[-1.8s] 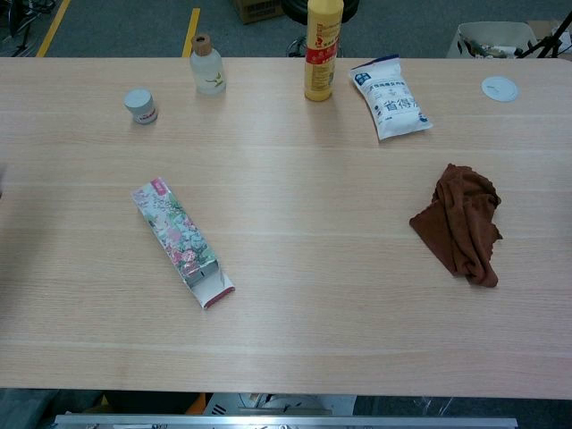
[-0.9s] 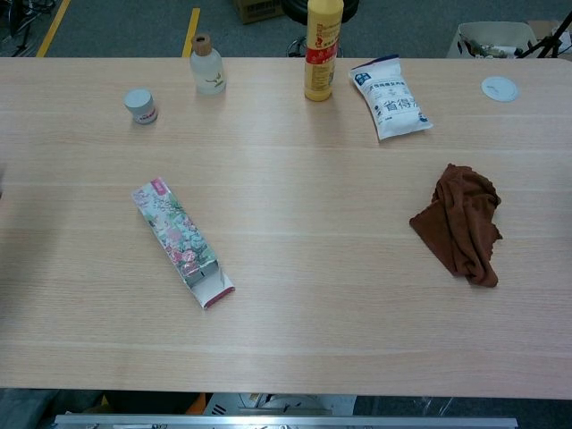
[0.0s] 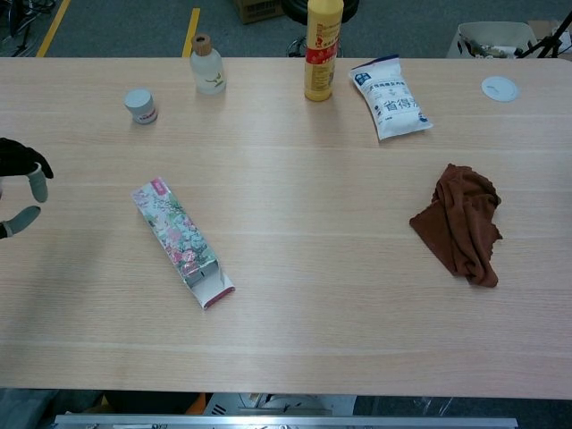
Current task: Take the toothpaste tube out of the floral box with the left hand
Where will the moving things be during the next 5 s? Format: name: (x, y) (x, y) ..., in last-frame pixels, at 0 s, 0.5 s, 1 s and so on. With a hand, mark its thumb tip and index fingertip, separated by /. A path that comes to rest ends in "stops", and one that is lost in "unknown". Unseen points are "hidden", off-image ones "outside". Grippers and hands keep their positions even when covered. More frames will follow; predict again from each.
floral toothpaste box: (181, 241) (181, 241) (181, 241) (181, 241) (181, 241) (181, 241) (181, 241) (187, 236) (196, 226) (202, 217) (203, 215)
left robot hand: (37, 210)/(42, 198) (71, 240)/(74, 232) (89, 262)/(91, 256) (103, 278)/(109, 270) (109, 288)/(119, 277) (122, 301)/(136, 288) (143, 302)/(162, 286) (159, 293)/(180, 276) (181, 286)/(205, 267) (190, 265)/(214, 243) (179, 245)/(210, 205)

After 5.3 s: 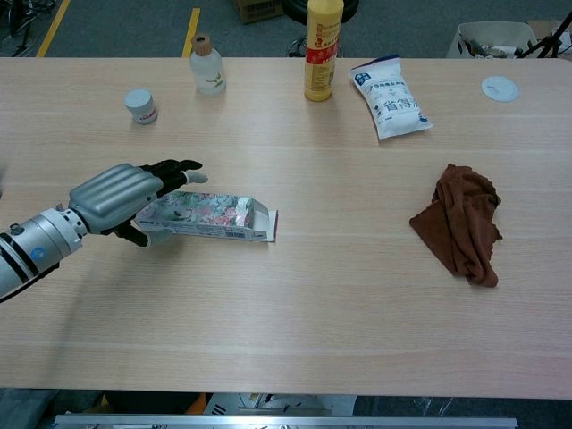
floral toothpaste box: (203, 215) (204, 215) (206, 215) (209, 216) (207, 209) (186, 183) (145, 137) (123, 103) (127, 108) (126, 98) (138, 126)
floral toothpaste tube: hidden hidden hidden hidden hidden hidden hidden hidden (168, 135) (291, 175) (310, 181)
left robot hand: (169, 232)/(205, 179) (170, 231)/(207, 175) (173, 228)/(209, 174) (174, 227)/(204, 185) (173, 222)/(197, 187) (150, 196)/(177, 160) (104, 146)/(137, 111) (77, 105)/(115, 76) (80, 106)/(119, 80) (75, 99)/(121, 63) (95, 136)/(126, 97)

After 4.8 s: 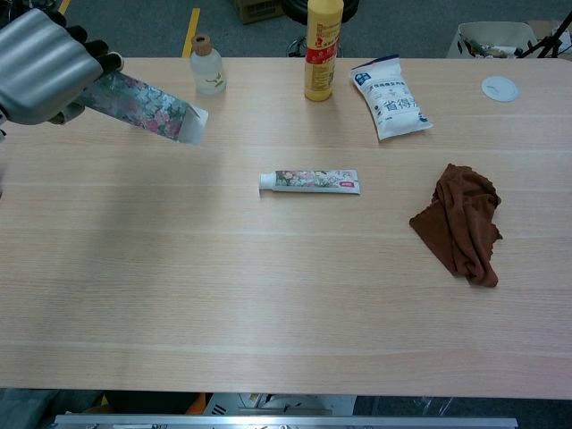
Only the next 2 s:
floral toothpaste box: (132, 102) (144, 155) (166, 206) (172, 212) (171, 214)
left robot hand: (82, 105)/(121, 68) (109, 171)/(133, 131) (130, 221)/(156, 185) (136, 224)/(166, 184) (131, 213)/(163, 154)

